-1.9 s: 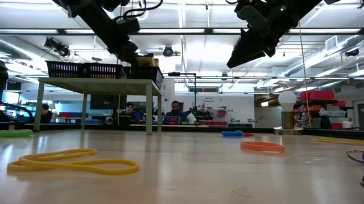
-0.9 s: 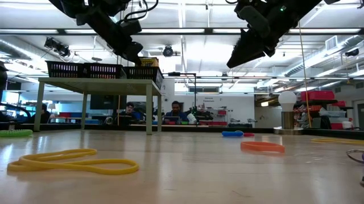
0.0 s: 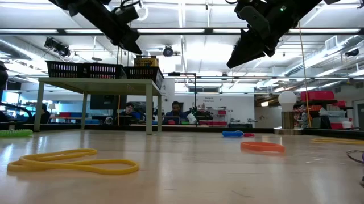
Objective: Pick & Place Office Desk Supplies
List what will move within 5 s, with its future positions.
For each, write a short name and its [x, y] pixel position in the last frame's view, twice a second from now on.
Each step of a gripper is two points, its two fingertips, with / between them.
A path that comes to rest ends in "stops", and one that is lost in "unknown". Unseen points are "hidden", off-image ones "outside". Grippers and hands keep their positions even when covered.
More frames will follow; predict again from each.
yellow rubber band: [340, 141] [340, 141] [340, 141] [340, 141] [340, 141] [340, 141] [340, 141] [340, 141] [340, 141] [340, 141] [308, 125]
robot's left gripper: [141, 52]/[141, 52] [148, 46]/[148, 46] [145, 64]/[145, 64] [156, 79]/[156, 78] [155, 82]/[155, 82] [155, 83]/[154, 83] [159, 85]/[159, 85] [168, 85]/[168, 85] stops
robot's right gripper: [229, 66]/[229, 66] [251, 79]/[251, 79] [262, 111]/[263, 111] [254, 122]/[262, 123] [260, 133]/[268, 133] [310, 134]/[318, 135] [316, 144]/[321, 143] [307, 132]/[307, 132] [321, 128]/[324, 128] [330, 146]/[331, 145] [291, 112]/[291, 112]

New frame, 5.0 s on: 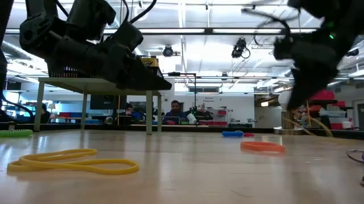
yellow rubber band: [308, 125] [263, 115] [243, 108] [230, 107] [174, 74] [119, 42] [93, 44] [75, 58] hidden hidden hidden
robot's left gripper: [171, 86]/[171, 85] [203, 86]/[205, 87] [219, 78]/[221, 78] [221, 75]/[221, 75] [182, 46]/[182, 46] [116, 11]/[116, 11] [89, 18]/[89, 18] [76, 40]/[76, 40] [65, 58]/[70, 62] [69, 50]/[74, 51] [58, 55]/[58, 55]
robot's right gripper: [291, 112]/[291, 112] [239, 78]/[239, 78] [230, 72]/[230, 72] [228, 68]/[228, 68] [226, 68]/[227, 72] [227, 71]/[228, 73] stops

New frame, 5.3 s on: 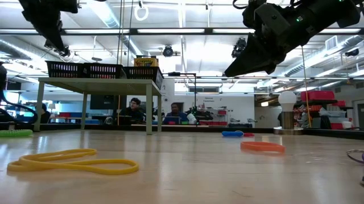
green spiral band: [13, 133] [13, 133] [13, 133] [13, 133] [15, 132] [66, 79] [100, 39] [106, 55] hidden hidden hidden
robot's left gripper: [63, 50]/[63, 50] [18, 97]/[18, 97] [13, 119]/[10, 122] [23, 132]/[22, 137] [24, 135]/[24, 136] [73, 80]/[72, 80] [114, 19]/[114, 19] [115, 48]/[115, 48] [112, 64]/[114, 64] [113, 40]/[116, 40] [118, 26]/[118, 26]

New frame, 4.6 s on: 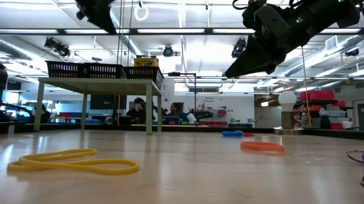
yellow rubber band: [71, 162] [71, 162] [71, 162] [71, 162] [71, 162] [71, 162] [71, 162] [71, 162] [86, 114] [120, 25] [109, 17]
robot's left gripper: [114, 34]/[116, 34] [120, 26]/[120, 26] [114, 55]/[114, 55] [147, 91]/[147, 91] [142, 115]/[142, 115] [110, 141]/[94, 143] [78, 128]/[39, 135] [51, 172]/[12, 184] [60, 92]/[59, 92] [129, 19]/[129, 19] [115, 6]/[116, 6]
robot's right gripper: [227, 75]/[227, 75] [227, 75]/[227, 75] [227, 74]/[227, 75] [226, 73]/[226, 73] [225, 70]/[225, 72] [227, 67]/[228, 71] stops

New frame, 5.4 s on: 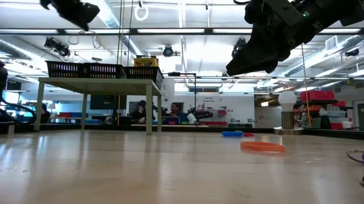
yellow rubber band: [85, 39] [68, 56] hidden hidden hidden hidden hidden hidden hidden hidden hidden
pink rubber band: [245, 134] [245, 134] [245, 134] [245, 134] [245, 134] [245, 134] [245, 134] [245, 130] [243, 120] [239, 108] [221, 89]
robot's left gripper: [89, 29]/[89, 29] [70, 48]/[70, 48] [72, 57]/[75, 59] [80, 48]/[84, 51] [117, 41]/[117, 41] [116, 41]/[116, 41] [120, 62]/[119, 62] [124, 68]/[124, 68] [124, 71]/[124, 70] [124, 75]/[123, 74] [132, 77]/[130, 73]
robot's right gripper: [228, 69]/[229, 73] [228, 69]/[229, 73] [228, 70]/[229, 74] [228, 70]/[229, 73] [232, 80]/[233, 80] [251, 118]/[252, 118] [251, 122]/[259, 124] [250, 135]/[256, 135] [251, 133]/[251, 133] [244, 105]/[244, 105] [226, 80]/[226, 80]

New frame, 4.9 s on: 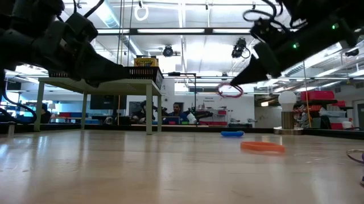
pink rubber band: [230, 90] [184, 82] [172, 82] [171, 81] [160, 74] [130, 38] [116, 31] [102, 24] [89, 49] [75, 60] hidden
robot's left gripper: [128, 74]/[126, 71] [156, 89]/[156, 87] [162, 86]/[160, 84] [161, 85]/[161, 85] [153, 71]/[153, 71] [120, 27]/[120, 27] [119, 8]/[119, 8] [100, 17]/[100, 17] [91, 42]/[91, 42] [74, 56]/[75, 56] [67, 52]/[74, 56]
robot's right gripper: [232, 84]/[233, 84] [190, 73]/[190, 73] [177, 71]/[177, 71] [177, 71]/[177, 71] [178, 73]/[179, 70] [178, 73]/[179, 71] [180, 80]/[181, 79] stops

